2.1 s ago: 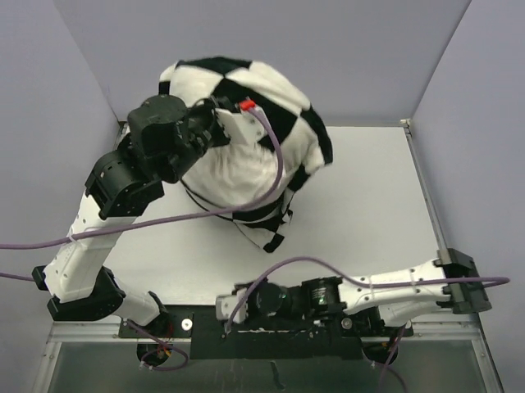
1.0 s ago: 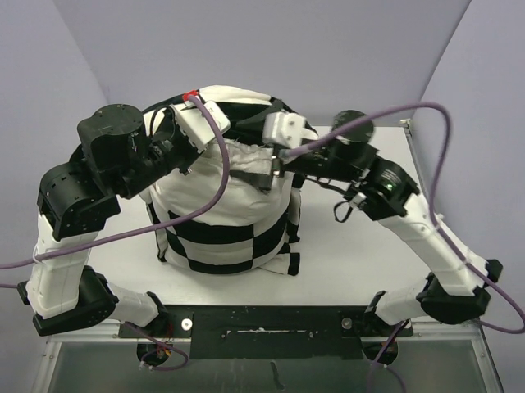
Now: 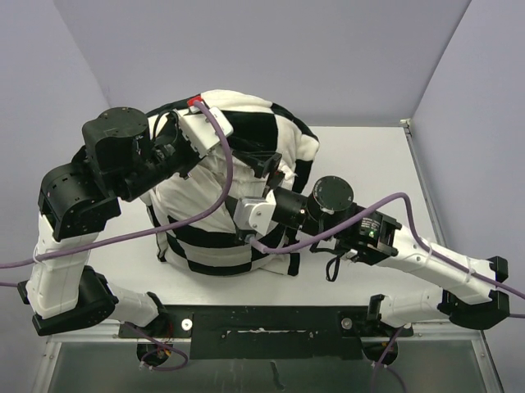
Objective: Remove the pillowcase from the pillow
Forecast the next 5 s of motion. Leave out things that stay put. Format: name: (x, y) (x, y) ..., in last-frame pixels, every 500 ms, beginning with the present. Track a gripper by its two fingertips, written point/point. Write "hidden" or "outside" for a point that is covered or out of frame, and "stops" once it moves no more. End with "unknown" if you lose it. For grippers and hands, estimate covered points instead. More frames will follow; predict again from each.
black-and-white checkered pillowcase: (227, 179) (226, 177) (223, 177) (222, 177) (230, 180) (234, 185) (242, 185) (245, 187) (245, 190) (242, 192) (239, 190)
white pillow: (225, 185) (224, 183) (221, 183) (221, 183) (225, 187) (224, 194) (222, 208) (226, 206) (228, 204) stops
robot's left gripper: (209, 133)/(211, 135) (207, 131)/(209, 134) (203, 136)/(205, 139) (207, 109)/(216, 122) (222, 104)/(224, 108) (211, 132)/(213, 134) (215, 164)/(216, 166) (232, 171)/(233, 173) (230, 173)/(231, 175) (229, 173)/(230, 175) (227, 177)/(228, 180)
robot's right gripper: (220, 195)/(230, 153) (220, 185)/(230, 144) (217, 161)/(218, 158) (216, 171)/(217, 168) (221, 173)/(222, 170) (209, 212)/(210, 209) (207, 243)/(208, 240) (229, 268)/(233, 233) (229, 252)/(230, 208) (235, 231)/(239, 191) (230, 205)/(231, 202)

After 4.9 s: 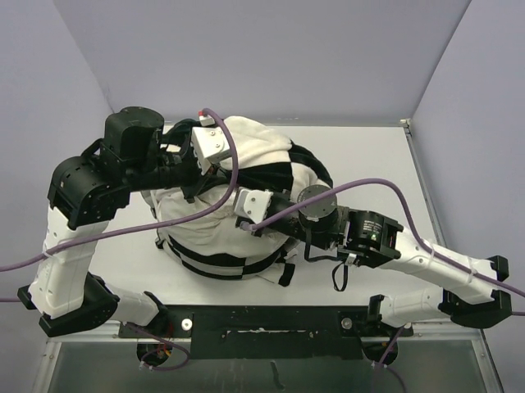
black-and-white checkered pillowcase: (241, 192) (235, 187) (237, 189) (239, 196) (240, 196) (245, 196) (244, 197) (238, 201) (236, 201) (235, 201) (229, 200)
white pillow: (228, 200) (222, 203) (214, 211) (212, 220) (211, 218) (218, 218) (222, 213) (221, 208) (220, 209) (217, 211) (206, 219)
robot's left gripper: (228, 177)/(229, 179) (216, 169)/(218, 174) (222, 163)/(229, 176) (228, 183)/(229, 185) (222, 172)/(223, 173) (233, 174)/(234, 175) (238, 152)/(239, 154) (236, 154)/(237, 155) (234, 157)/(235, 158) (237, 161)/(238, 162) (236, 180)/(237, 182)
robot's right gripper: (238, 198)/(239, 196) (203, 215)/(204, 212) (183, 227)/(184, 224) (171, 241)/(171, 238) (187, 246)/(188, 243) (203, 282)/(212, 251) (235, 286)/(238, 239) (247, 219)/(257, 172) (239, 230)/(241, 190) (233, 210)/(234, 202) (191, 237)/(191, 232)

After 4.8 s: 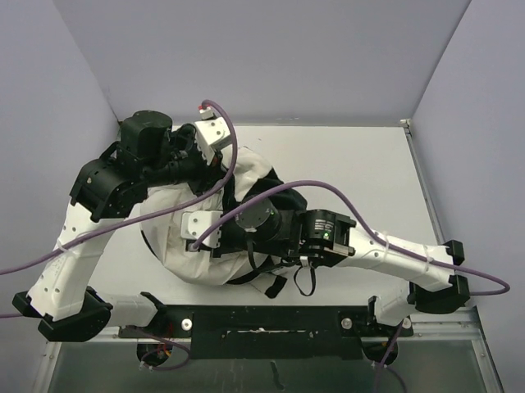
black-and-white checkered pillowcase: (233, 201) (223, 199) (223, 197) (226, 200) (232, 204) (235, 208) (236, 211) (235, 212) stops
white pillow: (210, 216) (199, 223) (193, 218) (194, 224) (200, 226) (203, 226) (205, 228) (204, 235) (203, 237) (203, 237) (210, 249)
robot's left gripper: (235, 174)/(236, 176) (236, 189)/(237, 190) (212, 172)/(214, 173) (205, 175)/(207, 176) (222, 182)/(223, 183) (222, 169)/(223, 170) (223, 183)/(223, 185) (217, 196)/(217, 198) (217, 194)/(217, 195) (218, 193)/(218, 195) (227, 224)/(227, 226)
robot's right gripper: (202, 232)/(202, 226) (180, 251)/(180, 246) (174, 246)/(174, 240) (188, 257)/(189, 252) (193, 296)/(198, 259) (245, 259)/(262, 224) (278, 203)/(281, 201) (277, 208)/(297, 194) (274, 264)/(280, 230) (274, 241)/(274, 239) (279, 234)/(280, 233)

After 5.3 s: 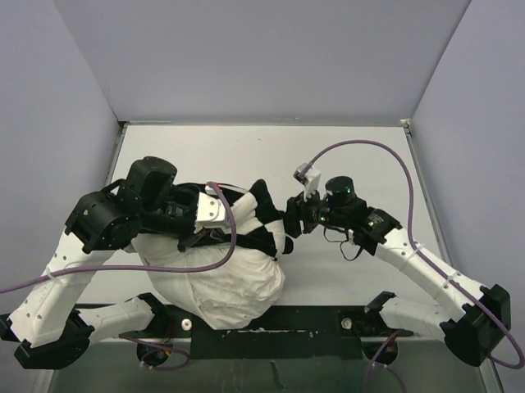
black-and-white checkered pillowcase: (231, 219) (239, 211) (244, 204) (241, 200) (231, 194) (230, 189) (229, 180) (228, 150) (226, 126) (224, 135) (223, 143)
white pillow: (213, 259) (220, 250) (224, 242) (222, 234) (215, 220) (217, 212) (218, 202) (216, 177) (215, 156) (217, 161) (219, 166)
robot's left gripper: (228, 240)/(228, 241) (233, 241)/(233, 243) (239, 217)/(239, 218) (237, 217)/(237, 219) (222, 230)/(223, 232) (224, 241)/(225, 242) (217, 220)/(218, 220) (199, 193)/(201, 193) (195, 146)/(196, 147) (218, 185)/(219, 186) (226, 195)/(227, 195)
robot's right gripper: (275, 226)/(284, 217) (273, 256)/(286, 217) (250, 280)/(251, 241) (246, 253)/(249, 224) (213, 270)/(213, 266) (194, 281)/(193, 278) (188, 274)/(188, 270) (199, 265)/(200, 261) (261, 287)/(271, 266) (248, 223)/(275, 210) (241, 217)/(268, 214)

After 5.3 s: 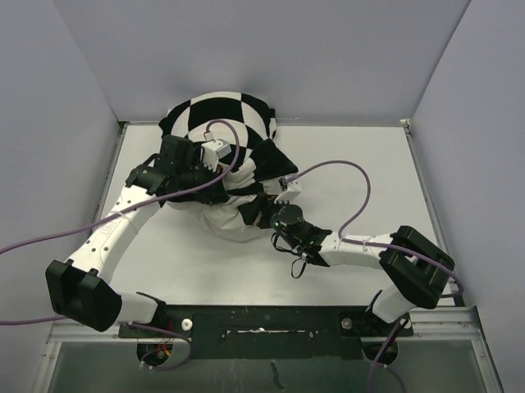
black-and-white checkered pillowcase: (221, 149) (218, 160) (218, 166) (219, 169) (220, 171) (219, 174) (218, 176) (217, 171) (217, 169) stops
white pillow: (220, 170) (219, 179) (219, 183) (219, 185) (220, 186) (221, 187) (221, 188) (224, 182) stops
robot's left gripper: (229, 199)/(230, 200) (234, 189)/(242, 201) (242, 189)/(251, 204) (241, 187)/(249, 201) (235, 177)/(248, 196) (243, 196)/(244, 197) (233, 159)/(234, 160) (211, 139)/(212, 140) (221, 144)/(231, 158) (256, 207)/(258, 228) (250, 215)/(253, 232)
robot's right gripper: (242, 206)/(257, 205) (238, 223)/(240, 222) (235, 229)/(237, 228) (237, 233)/(239, 232) (235, 238)/(237, 236) (234, 242)/(236, 241) (252, 235)/(254, 234) (263, 234)/(265, 233) (268, 240)/(270, 240) (263, 241)/(265, 240) (260, 239)/(262, 238)

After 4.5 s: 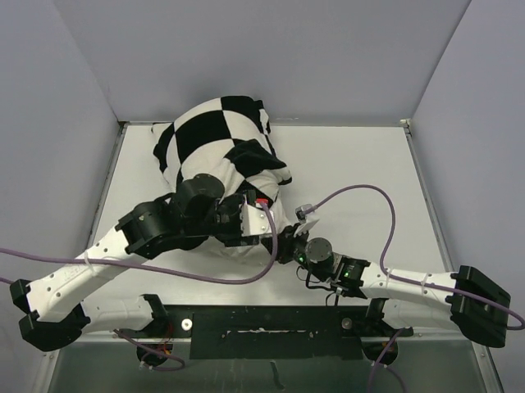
black-and-white checkered pillowcase: (218, 167) (218, 165) (219, 164) (221, 155) (223, 138) (202, 124) (211, 146) (214, 155) stops
white pillow: (223, 180) (223, 180) (223, 179) (226, 173) (231, 162) (216, 152) (219, 169) (219, 176) stops
robot's left gripper: (257, 210)/(259, 231) (250, 214)/(253, 232) (242, 199)/(244, 216) (247, 186)/(248, 201) (239, 150)/(240, 166) (213, 138)/(215, 143) (225, 187)/(226, 188) (236, 215)/(237, 227) (234, 194)/(236, 206) (230, 196)/(232, 211) (229, 202)/(232, 216)
robot's right gripper: (263, 240)/(265, 239) (260, 239)/(262, 238) (260, 235)/(262, 235) (263, 232)/(265, 231) (261, 234)/(263, 233) (262, 258)/(280, 252) (243, 231)/(268, 218) (247, 234)/(269, 224) (240, 235)/(255, 226) (239, 230)/(250, 225) (233, 229)/(243, 223)

